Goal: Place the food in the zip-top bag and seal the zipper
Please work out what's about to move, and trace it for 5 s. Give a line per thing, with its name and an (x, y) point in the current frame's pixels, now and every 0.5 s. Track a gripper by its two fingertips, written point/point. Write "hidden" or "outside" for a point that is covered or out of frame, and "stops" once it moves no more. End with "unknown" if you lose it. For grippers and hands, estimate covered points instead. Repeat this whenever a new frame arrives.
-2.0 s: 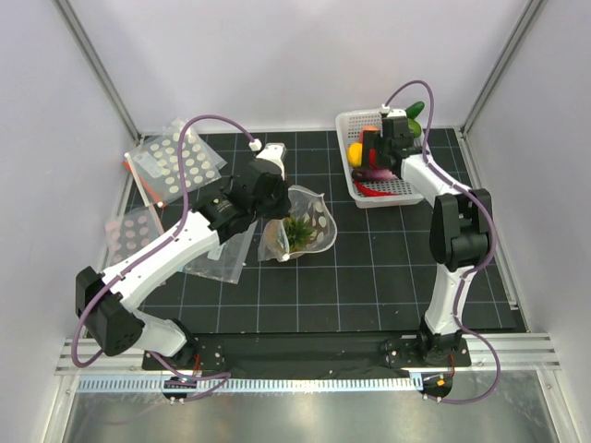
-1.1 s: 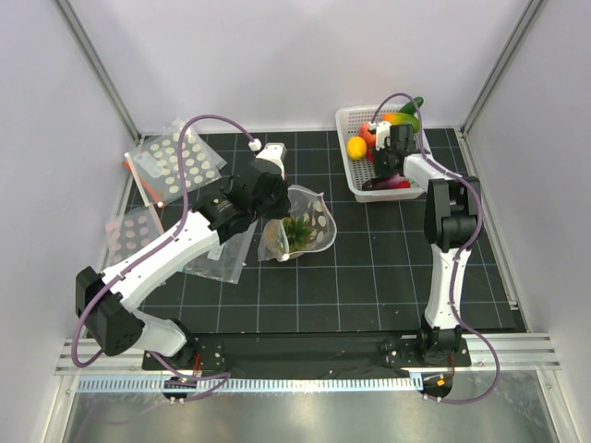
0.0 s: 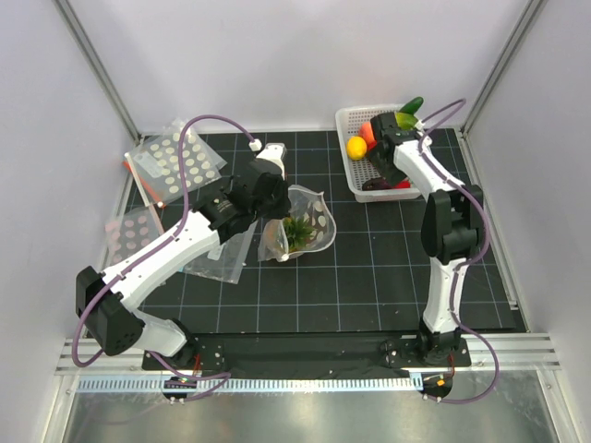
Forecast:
purple eggplant: (385, 182) (385, 182) (395, 146) (373, 144) (330, 192) (316, 205) (309, 204) (304, 204) (294, 212) (295, 238) (291, 241)
robot's right gripper: (376, 165)/(392, 184) (378, 178)/(386, 188) (396, 148)/(409, 159) (359, 157)/(376, 161) (314, 209)/(328, 204) (301, 223)/(315, 215) (303, 216)/(318, 208) (293, 219)/(308, 209) (282, 229)/(295, 219) (277, 235)/(295, 221) (284, 222)/(303, 211)

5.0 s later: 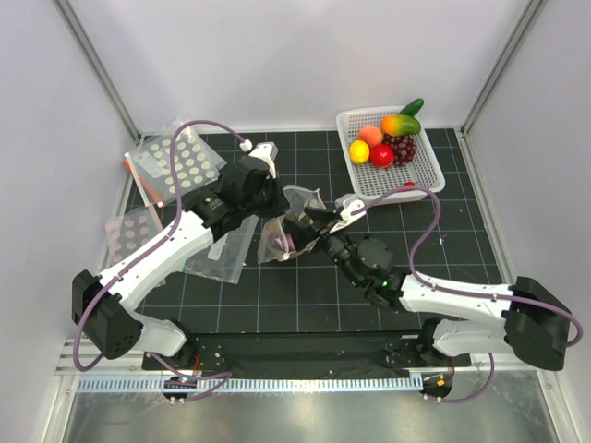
purple eggplant: (291, 241) (292, 242) (292, 242) (294, 239) (290, 242) (284, 249) stops
red chili pepper: (399, 189) (399, 189) (399, 189) (399, 189) (399, 189) (399, 189) (399, 189) (399, 189) (399, 189) (399, 189) (389, 198)
robot's right gripper: (286, 218)/(305, 208) (306, 221)/(329, 212) (303, 238)/(319, 230) (306, 238)/(308, 237) (302, 232)/(304, 231) (292, 243)/(294, 242) (302, 236)/(319, 226) (353, 199)/(373, 201) (378, 150)/(397, 164) (401, 165)/(417, 181) (396, 184)/(409, 198)

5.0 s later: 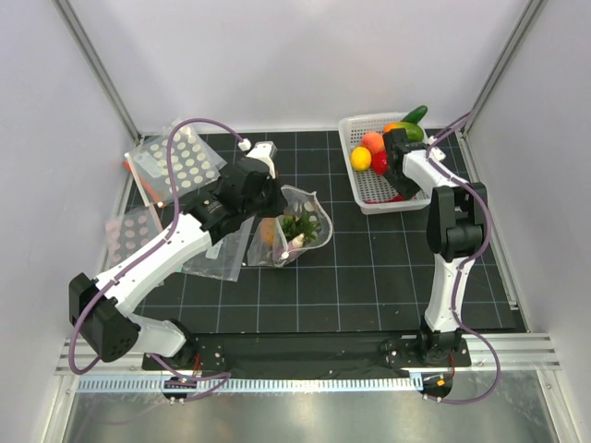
clear dotted zip-top bag: (290, 229) (290, 229) (290, 229) (290, 229) (293, 231) (300, 236) (307, 243) (310, 246) (310, 246) (310, 246) (308, 242)
purple eggplant: (284, 248) (284, 248) (284, 248) (285, 250) (287, 253) (295, 259) (301, 267) stops
red chili pepper: (388, 199) (387, 195) (386, 187) (368, 187) (342, 208) (320, 228) (319, 236) (317, 237) (311, 237) (308, 241) (304, 246)
toy pineapple with green leaves: (289, 228) (289, 228) (289, 228) (289, 228) (292, 231) (298, 237) (307, 245) (311, 248) (312, 248) (312, 247) (309, 243)
robot's left gripper: (286, 202)/(286, 202) (286, 202)/(286, 202) (286, 202)/(286, 202) (288, 203)/(288, 203) (291, 206)/(291, 206) (299, 209)/(300, 209) (311, 219)/(312, 219) (320, 225)/(320, 225) (321, 226)/(321, 226) (321, 225)/(321, 225) (310, 216)/(311, 216)
robot's right gripper: (397, 185)/(409, 199) (403, 190)/(409, 197) (407, 163)/(414, 171) (395, 162)/(404, 170) (345, 185)/(357, 186) (317, 208)/(328, 201) (315, 221)/(325, 211) (307, 225)/(316, 215) (301, 225)/(310, 214) (299, 232)/(307, 219) (294, 240)/(303, 226)

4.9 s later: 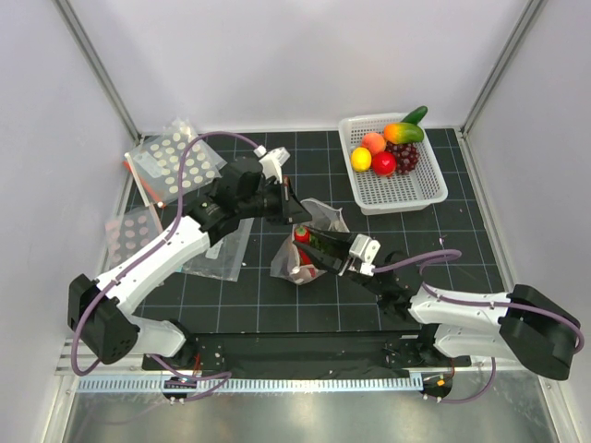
clear dotted zip-top bag: (308, 243) (303, 236) (295, 232) (291, 231) (287, 231) (287, 231) (287, 231) (281, 231) (275, 232) stops
purple eggplant: (300, 270) (293, 264) (286, 258) (282, 258) (282, 258) (282, 258) (281, 258) (273, 259) (265, 260) (263, 261) (270, 263)
red chili pepper: (303, 246) (311, 243) (301, 240) (298, 237) (296, 238) (296, 239) (296, 241) (292, 245) (287, 248) (284, 248) (281, 252)
toy pineapple with green leaves: (309, 244) (302, 237) (292, 232) (286, 231) (284, 231) (284, 231) (284, 230) (279, 228) (274, 229) (271, 232) (278, 232)
robot's left gripper: (311, 216)/(311, 216) (301, 210)/(302, 210) (289, 206)/(290, 206) (286, 205)/(286, 205) (285, 206)/(286, 206) (287, 207)/(287, 207) (287, 207)/(287, 207) (275, 203)/(275, 203) (269, 203)/(270, 203) (280, 210)/(281, 210) (280, 207)/(281, 207)
robot's right gripper: (295, 239)/(302, 227) (301, 245)/(319, 221) (323, 197)/(341, 188) (311, 205)/(329, 202) (299, 223)/(313, 221) (298, 221)/(312, 219) (300, 221)/(304, 220) (301, 223)/(302, 223) (287, 235)/(288, 235) (284, 235)/(285, 234) (282, 234)/(283, 234)

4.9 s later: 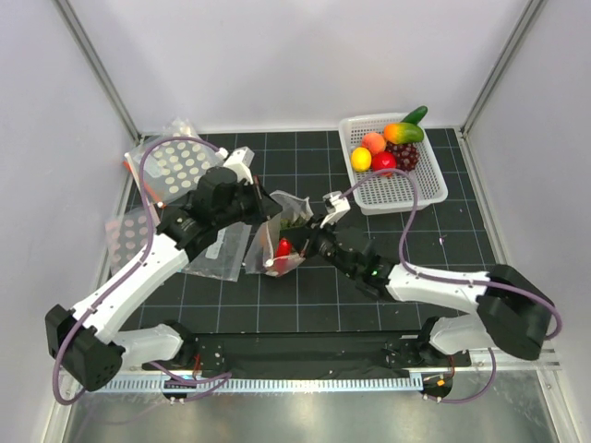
clear dotted zip-top bag: (278, 235) (274, 233) (288, 242) stops
purple eggplant: (271, 264) (263, 256) (280, 271) stops
red chili pepper: (282, 252) (279, 256) (298, 267) stops
round red tomato: (383, 163) (383, 163) (383, 163) (383, 163) (383, 163) (383, 163) (382, 161) (383, 160) (340, 191) (304, 220) (296, 237)
toy pineapple with green leaves: (278, 233) (276, 228) (291, 239) (294, 238) (294, 238) (294, 238) (294, 238) (294, 238) (293, 238) (290, 238) (288, 238)
robot's right gripper: (284, 231)/(285, 230) (274, 242)/(286, 237) (291, 225)/(310, 220) (351, 178)/(378, 186) (374, 158)/(401, 175) (376, 147)/(399, 164) (378, 152)/(395, 167) (383, 140)/(402, 157) (326, 188)/(348, 191) (281, 226)/(302, 216) (273, 231)/(297, 218)

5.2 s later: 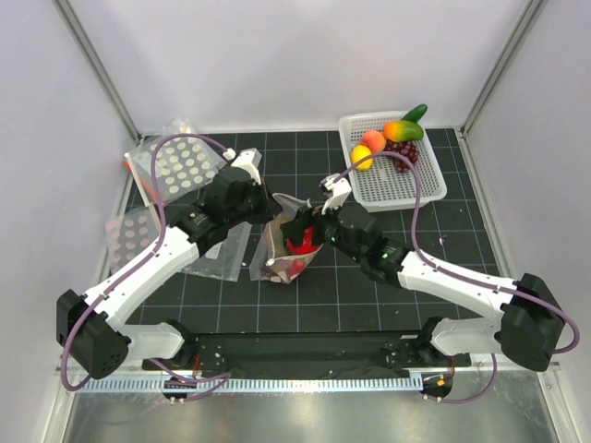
clear dotted zip-top bag: (287, 239) (287, 239) (287, 239) (286, 239) (296, 236) (309, 239) (313, 244) (314, 242) stops
purple eggplant: (278, 269) (278, 269) (278, 269) (278, 269) (289, 268) (310, 273) (317, 278) (318, 276) stops
red chili pepper: (295, 267) (296, 266) (296, 266) (296, 266) (305, 265) (320, 268) (324, 271) (326, 269) (330, 268) stops
round red tomato: (302, 239) (304, 237) (304, 236) (303, 235) (310, 234) (312, 242) (306, 250) stops
toy pineapple with green leaves: (287, 237) (287, 236) (287, 235) (287, 235) (294, 231) (308, 231) (316, 234) stops
robot's left gripper: (280, 207)/(281, 207) (279, 206)/(280, 206) (277, 207)/(277, 207) (275, 206)/(276, 206) (276, 206)/(276, 206) (290, 212)/(291, 212) (309, 227)/(310, 227) (298, 217)/(311, 220) (284, 219)/(311, 227) (278, 243)/(296, 249) (303, 235)/(303, 235)
robot's right gripper: (282, 226)/(308, 215) (300, 217)/(327, 211) (321, 213)/(336, 212) (320, 226)/(331, 224) (325, 226)/(326, 226) (334, 214)/(334, 214) (313, 224)/(314, 224) (332, 216)/(332, 216) stops

